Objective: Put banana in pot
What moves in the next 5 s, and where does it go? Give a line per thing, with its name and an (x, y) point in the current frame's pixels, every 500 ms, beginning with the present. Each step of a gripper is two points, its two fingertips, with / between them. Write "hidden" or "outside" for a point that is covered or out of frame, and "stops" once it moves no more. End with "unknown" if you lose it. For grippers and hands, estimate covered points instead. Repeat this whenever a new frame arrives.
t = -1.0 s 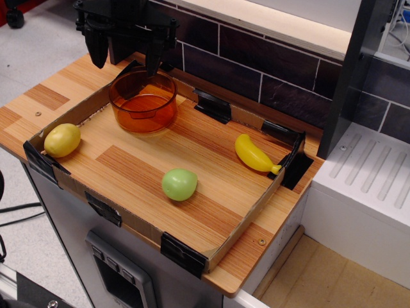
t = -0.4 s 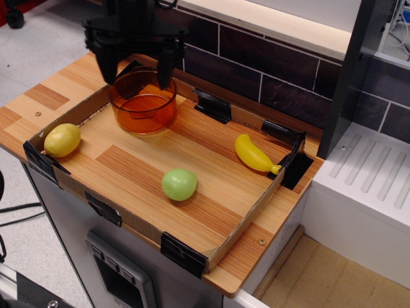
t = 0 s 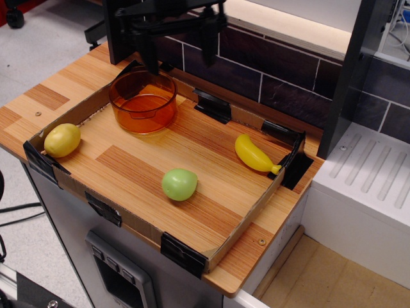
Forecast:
yellow toy banana: (254, 156) (254, 156) (254, 156) (254, 156) (254, 156) (254, 156) (255, 156) (254, 148) (225, 94) (167, 67) (152, 65)
black robot gripper: (154, 74)/(209, 65) (205, 97)/(254, 78) (231, 133)/(274, 114) (233, 155)/(275, 134) (235, 176)/(276, 154) (238, 173)/(274, 152) (244, 170)/(269, 154) (244, 157)/(265, 145) (212, 107)/(233, 91) (156, 81)/(174, 66) (142, 78)/(158, 64)

